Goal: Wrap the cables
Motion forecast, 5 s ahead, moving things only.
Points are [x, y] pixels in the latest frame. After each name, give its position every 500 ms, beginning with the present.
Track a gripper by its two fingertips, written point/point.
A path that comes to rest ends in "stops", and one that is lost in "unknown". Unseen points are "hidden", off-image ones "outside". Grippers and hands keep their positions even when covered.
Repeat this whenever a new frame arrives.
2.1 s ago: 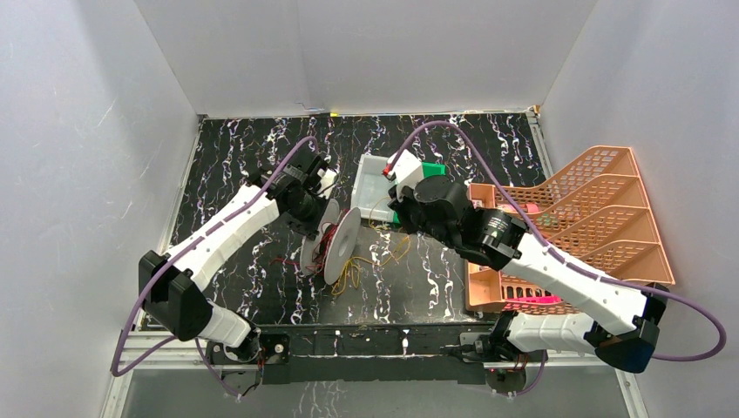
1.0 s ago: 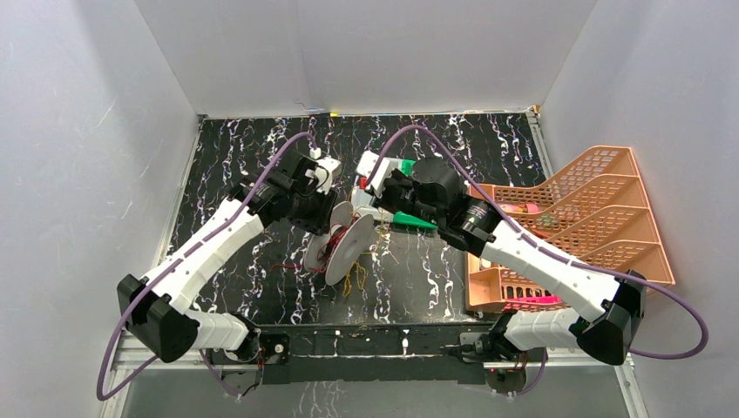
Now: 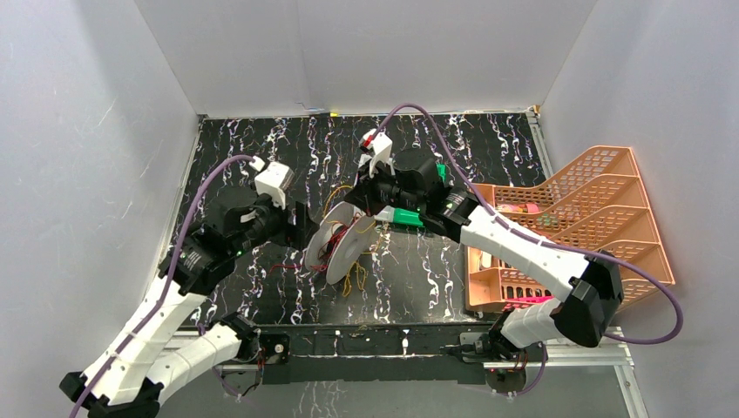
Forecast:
white cable spool: [341, 242] [341, 242] [340, 243] [341, 244] [342, 245] [344, 246] [341, 245] [336, 244] [336, 225] [333, 207] [331, 193]
thin red cable: [330, 248] [330, 248] [330, 248] [332, 249] [333, 249] [334, 251] [332, 251] [329, 249] [329, 233] [328, 216] [326, 204]
robot's left gripper: [291, 213]/[318, 224] [298, 215]/[325, 227] [307, 220]/[333, 231] [317, 224]/[330, 229] [322, 227]/[326, 229] [324, 228]/[326, 229] [319, 229]/[320, 230] [312, 227]/[314, 228] [309, 211]/[311, 211] [304, 188]/[306, 188] [302, 179]/[304, 179]
robot's right gripper: [345, 196]/[345, 196] [343, 205]/[343, 205] [342, 215]/[342, 215] [340, 217]/[340, 217] [339, 219]/[339, 219] [343, 210]/[343, 210] [379, 213]/[381, 212] [389, 226]/[391, 226] [384, 237]/[392, 234] [380, 239]/[399, 227] [365, 245]/[379, 234]

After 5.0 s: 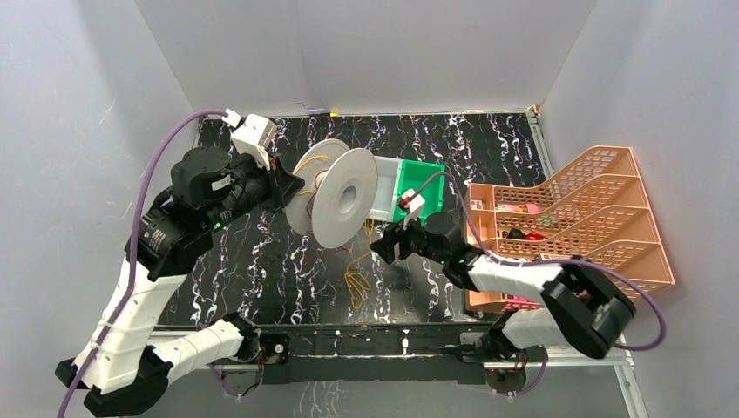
white cable spool: [331, 193] [331, 193] [326, 188] [323, 175] [314, 177] [312, 199] [318, 224] [329, 236] [342, 251] [348, 239] [350, 222]
thin yellow cable: [354, 252] [353, 253] [352, 255] [348, 267] [331, 279] [330, 273] [337, 244] [355, 228] [370, 242] [376, 261] [368, 263]
thin red cable: [326, 204] [325, 204] [321, 197] [317, 185] [313, 183] [312, 202] [315, 228] [324, 239] [336, 253] [341, 246] [343, 230]
robot's left gripper: [302, 178]/[303, 179] [302, 179]/[304, 180] [294, 173]/[296, 174] [293, 163]/[295, 163] [292, 166]/[294, 166] [295, 188]/[297, 188] [301, 210]/[303, 210] [316, 227]/[317, 228] [319, 226]/[320, 227] [324, 208]/[325, 209] [325, 193]/[327, 194]
robot's right gripper: [370, 243]/[387, 231] [357, 241]/[366, 235] [360, 247]/[360, 247] [350, 276]/[350, 276] [335, 289]/[335, 289] [329, 247]/[329, 247] [355, 185]/[355, 185] [395, 168]/[395, 168] [403, 216]/[403, 216] [380, 244]/[380, 244] [376, 244]/[377, 243]

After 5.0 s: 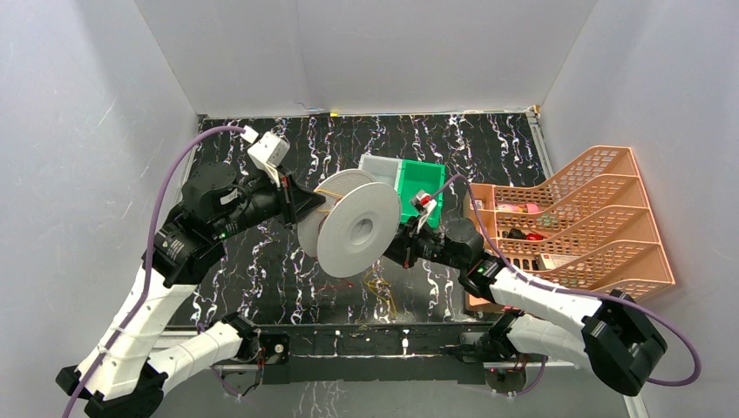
white cable spool: [350, 222] [350, 218] [347, 211] [345, 209] [344, 208] [343, 206] [337, 196] [326, 180] [313, 179] [303, 193] [307, 196]
thin yellow cable: [368, 263] [365, 258] [363, 247] [365, 246] [365, 246] [364, 245] [362, 242] [355, 243] [336, 250] [317, 260] [324, 240]
thin red cable: [343, 230] [343, 226] [339, 221] [338, 218] [337, 217] [336, 215] [331, 206] [323, 190] [315, 188] [302, 204] [307, 207]
robot's left gripper: [324, 195]/[325, 196] [325, 192]/[326, 193] [323, 184]/[324, 185] [322, 183]/[323, 184] [320, 182]/[322, 183] [320, 181]/[321, 182] [310, 164]/[312, 164] [305, 156]/[307, 156] [299, 156]/[301, 156] [291, 165]/[293, 165] [291, 164]/[293, 164]
robot's right gripper: [375, 246]/[375, 246] [381, 241]/[385, 237] [396, 241]/[408, 234] [395, 258]/[405, 255] [386, 260]/[395, 259] [388, 261]/[388, 261] [389, 262]/[389, 262] [372, 303]/[372, 303] [353, 320]/[353, 320] [349, 327]/[349, 327] [347, 304]/[347, 304]

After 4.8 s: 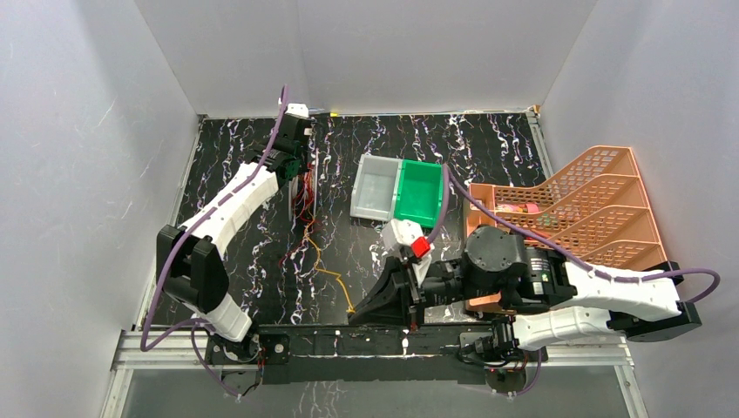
white cable spool: [304, 188] [314, 210] [324, 233] [334, 261] [335, 271] [332, 248] [329, 186] [322, 158] [322, 153] [321, 179] [320, 211]
thin yellow cable: [319, 253] [335, 217] [349, 200] [363, 197] [371, 211] [375, 228] [365, 208] [370, 206] [348, 208] [334, 217] [328, 217]
thin red cable: [305, 201] [310, 218] [318, 237] [330, 263] [331, 271] [329, 252] [322, 195] [318, 169] [323, 162] [323, 189] [319, 219]
robot's left gripper: [291, 163]/[292, 163] [292, 179]/[294, 179] [317, 219]/[319, 219] [321, 238]/[322, 240] [315, 245]/[316, 246] [307, 220]/[308, 221] [299, 165]/[301, 166] [293, 138]/[295, 138] [302, 132]/[304, 132] [307, 157]/[309, 158] [308, 190]/[310, 190]
robot's right gripper: [347, 317]/[347, 317] [364, 205]/[364, 205] [397, 143]/[397, 143] [431, 138]/[431, 138] [445, 150]/[445, 150] [462, 215]/[462, 215] [446, 246]/[446, 246] [425, 259]/[425, 259] [380, 265]/[380, 265] [346, 259]/[346, 259] [344, 214]/[344, 214]

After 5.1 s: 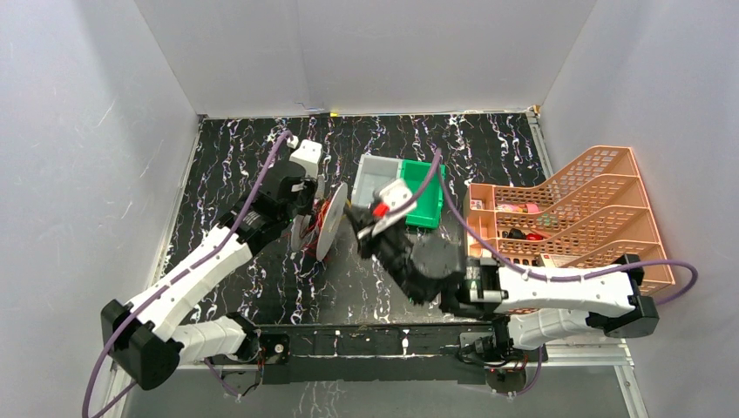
white cable spool: [320, 219] [336, 243] [345, 240] [348, 231] [346, 220] [343, 214] [342, 212] [344, 212] [345, 215] stops
thin yellow cable: [327, 216] [344, 219] [345, 225] [344, 226] [343, 223] stops
thin red cable: [318, 227] [330, 246] [338, 244] [341, 238] [339, 230] [337, 226] [336, 224] [339, 222] stops
robot's left gripper: [308, 190]/[310, 191] [324, 219]/[326, 220] [326, 218]/[328, 219] [322, 195]/[324, 195] [319, 186]/[321, 186] [313, 182]/[315, 181] [320, 178]/[322, 178] [320, 176]/[322, 176] [318, 194]/[319, 193] stops
robot's right gripper: [346, 205]/[346, 205] [390, 153]/[390, 153] [415, 198]/[415, 198] [405, 225]/[405, 225] [379, 250]/[379, 250] [370, 254]/[370, 254] [358, 260]/[358, 260] [343, 235]/[343, 235] [333, 226]/[333, 226] [333, 225]/[334, 224] [327, 231]/[332, 228]

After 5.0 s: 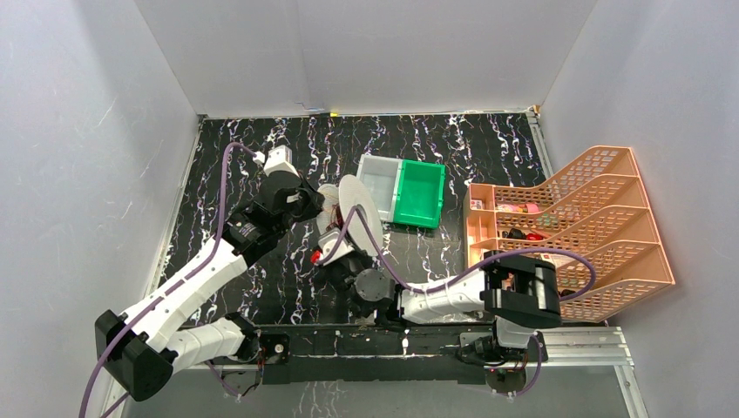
white cable spool: [350, 218] [330, 213] [320, 198] [307, 176] [319, 176] [321, 180] [318, 184] [315, 189] [318, 195] stops
thin yellow cable: [344, 218] [327, 212] [317, 199] [304, 178] [316, 179] [320, 182] [317, 186] [315, 191] [318, 198] stops
thin red cable: [343, 225] [326, 221] [315, 209] [305, 190] [315, 187] [319, 190] [317, 193] [314, 197] [318, 202] stops
robot's left gripper: [319, 196]/[321, 195] [303, 189]/[305, 188] [292, 174]/[294, 173] [276, 156]/[277, 156] [290, 161]/[290, 160] [290, 168]/[290, 167] [284, 168]/[284, 167] [284, 185]/[284, 183] [278, 201]/[284, 191] [268, 206]/[278, 191] [247, 202]/[269, 181]
robot's right gripper: [330, 224]/[333, 222] [329, 243]/[335, 239] [347, 243]/[356, 236] [375, 234]/[385, 229] [382, 242]/[391, 237] [385, 245]/[394, 240] [382, 243]/[391, 239] [381, 243]/[391, 239] [384, 244]/[395, 239] [384, 246]/[399, 240] [379, 237]/[409, 226]

